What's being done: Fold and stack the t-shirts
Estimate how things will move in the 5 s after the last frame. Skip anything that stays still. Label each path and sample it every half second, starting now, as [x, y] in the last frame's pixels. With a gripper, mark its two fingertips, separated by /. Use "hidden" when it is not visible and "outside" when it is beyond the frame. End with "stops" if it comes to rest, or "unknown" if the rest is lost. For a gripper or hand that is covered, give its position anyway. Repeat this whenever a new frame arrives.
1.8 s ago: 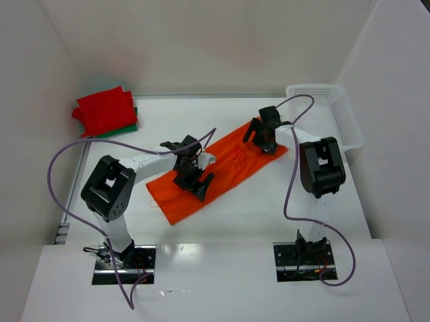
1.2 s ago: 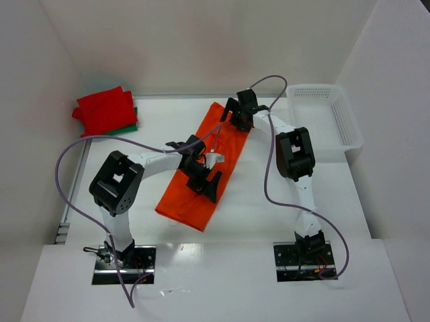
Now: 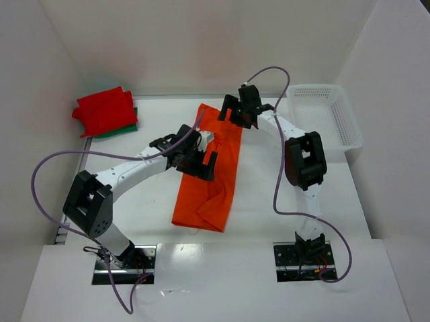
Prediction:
left gripper: [213, 180]/[191, 176] [214, 197]/[194, 191] [214, 210]/[196, 204] [210, 214]/[198, 210] [205, 216]/[202, 215] [203, 221]/[200, 220] [202, 222]/[195, 221] [201, 220]/[185, 222] [197, 190]/[175, 195] [184, 187]/[170, 191] [179, 190]/[170, 192]
right gripper: [218, 120]/[238, 126] [215, 125]/[229, 129] [213, 131]/[221, 132] [213, 135]/[218, 137] [214, 136]/[217, 137] [212, 134]/[215, 135] [211, 134]/[214, 135] [208, 132]/[215, 134] [207, 114]/[224, 118] [224, 133]/[231, 136] [230, 139]/[232, 141]

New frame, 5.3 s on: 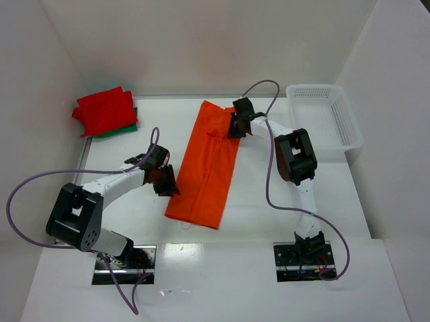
orange t-shirt: [206, 166] [209, 160] [212, 160] stops
left gripper: [180, 195]/[173, 196] [183, 202]/[179, 202] [188, 206]/[184, 206] [190, 205]/[186, 205] [191, 199]/[187, 200] [191, 199]/[187, 200] [190, 196]/[185, 198] [193, 195]/[177, 197] [192, 197]/[172, 201] [191, 202]/[173, 207] [190, 205]/[173, 212]
right gripper: [228, 136]/[230, 138] [227, 127]/[229, 129] [226, 126]/[228, 127] [224, 123]/[226, 125] [219, 122]/[222, 124] [205, 134]/[208, 135] [207, 120]/[211, 122] [228, 155]/[240, 158] [235, 186]/[249, 192] [237, 211]/[249, 216] [236, 212]/[247, 216]

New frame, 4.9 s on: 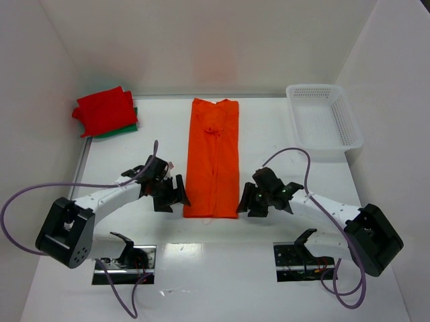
orange t-shirt: [213, 160] [213, 160] [213, 160] [213, 160] [213, 160] [213, 159] [214, 152] [214, 143] [214, 139] [214, 136] [213, 135]
left gripper: [190, 205]/[173, 212] [190, 206]/[173, 213] [189, 208]/[175, 213] [191, 209]/[181, 213] [190, 210]/[184, 213] [188, 210]/[186, 211] [191, 194]/[189, 194] [192, 166]/[190, 167] [193, 150]/[191, 151] [194, 136]/[192, 137] [195, 130]/[188, 133]
right gripper: [236, 212]/[248, 216] [233, 214]/[241, 216] [234, 214]/[238, 215] [235, 212]/[238, 213] [235, 212]/[238, 212] [234, 208]/[236, 210] [234, 192]/[236, 194] [235, 168]/[237, 170] [234, 151]/[236, 152] [232, 138]/[234, 139] [231, 133]/[238, 137]

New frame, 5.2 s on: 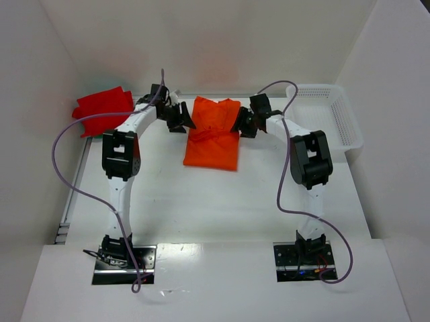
orange t-shirt: [213, 135] [213, 135] [213, 135] [213, 135] [213, 135] [213, 135] [213, 135] [213, 135] [213, 135] [213, 137] [214, 150]
left gripper: [196, 128]/[186, 132] [185, 122]/[182, 124] [195, 140]/[193, 141] [198, 142]/[196, 143] [196, 132]/[192, 134] [191, 132]/[181, 136] [190, 148]/[179, 153] [190, 163]/[180, 167] [189, 164]/[184, 166] [188, 166]/[186, 167] [189, 180]/[187, 181]
right gripper: [230, 131]/[241, 136] [239, 116]/[242, 118] [230, 131]/[233, 133] [225, 138]/[227, 139] [226, 136]/[229, 138] [234, 137]/[239, 139] [237, 149]/[247, 152] [232, 170]/[240, 173] [231, 170]/[236, 172] [233, 172]/[236, 174] [240, 181]/[242, 183]

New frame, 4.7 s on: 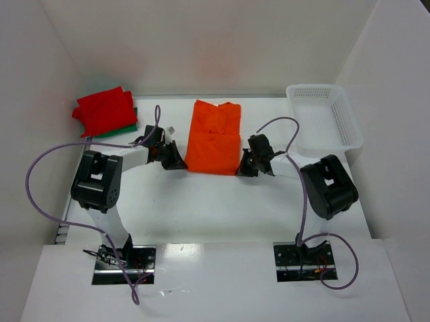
orange t-shirt: [214, 140] [214, 157] [213, 156] [212, 154] [212, 152] stops
left gripper: [187, 168]/[185, 168] [190, 188]/[188, 189] [189, 173]/[187, 173] [187, 155]/[185, 156] [186, 140]/[184, 141] [182, 131]/[171, 138] [184, 125]/[172, 131] [184, 129]/[176, 133] [184, 134]/[180, 137] stops
right gripper: [235, 174]/[237, 176] [243, 186]/[245, 187] [240, 168]/[242, 169] [237, 148]/[239, 150] [233, 131]/[235, 133] [232, 125]/[239, 128] [229, 111]/[239, 115] [228, 117]/[235, 121] [227, 126]/[230, 129] stops

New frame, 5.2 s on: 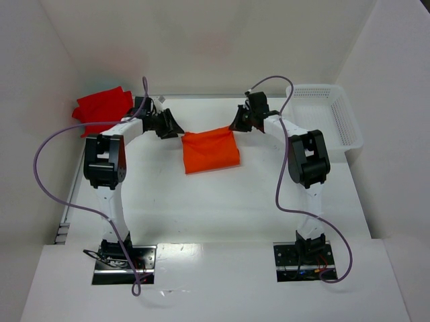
left gripper: [185, 133]/[178, 137] [185, 134]/[183, 136] [186, 126]/[184, 127] [187, 120]/[185, 122] [185, 111]/[182, 113] [197, 115]/[195, 117] [207, 129]/[204, 131] [198, 126]/[194, 128] [196, 126]/[188, 131] [190, 139]/[178, 146] [199, 138]/[185, 144]
right gripper: [228, 129]/[230, 130] [229, 129]/[231, 130] [235, 126]/[237, 127] [239, 121]/[241, 123] [244, 117]/[247, 120] [240, 119]/[242, 121] [235, 128]/[237, 130] [243, 129]/[245, 131] [245, 124]/[247, 126] [236, 123]/[238, 124] [240, 137]/[242, 138]

